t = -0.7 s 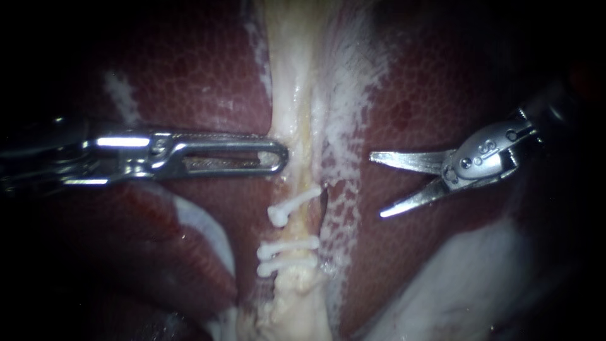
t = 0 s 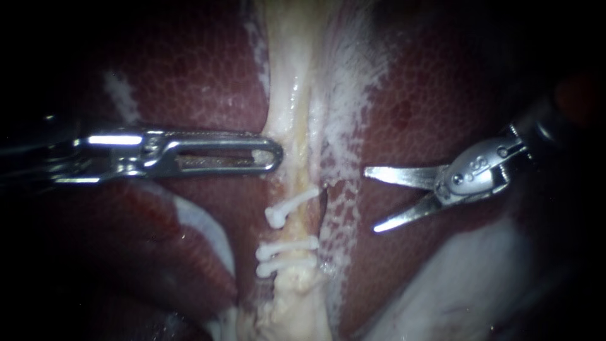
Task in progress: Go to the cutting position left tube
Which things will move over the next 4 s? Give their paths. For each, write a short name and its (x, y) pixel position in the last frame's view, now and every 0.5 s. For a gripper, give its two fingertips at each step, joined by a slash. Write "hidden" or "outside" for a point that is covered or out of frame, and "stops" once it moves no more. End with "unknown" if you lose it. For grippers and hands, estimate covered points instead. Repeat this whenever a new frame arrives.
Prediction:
pale yellow duct with white clips: (293, 178) (281, 179) (272, 181) (266, 182) stops
left gripper: (282, 152)/(281, 158) (263, 146)/(262, 153) (247, 144)/(246, 151) (241, 148)/(240, 155) (240, 150)/(239, 158) (243, 151)/(242, 159) stops
right gripper: (365, 171)/(375, 229) (341, 191)/(350, 250) (313, 207)/(321, 265) (288, 215)/(287, 270) (279, 222)/(266, 275) (269, 225)/(253, 275) (263, 222)/(245, 268) (262, 221)/(241, 263) (253, 227)/(246, 275)

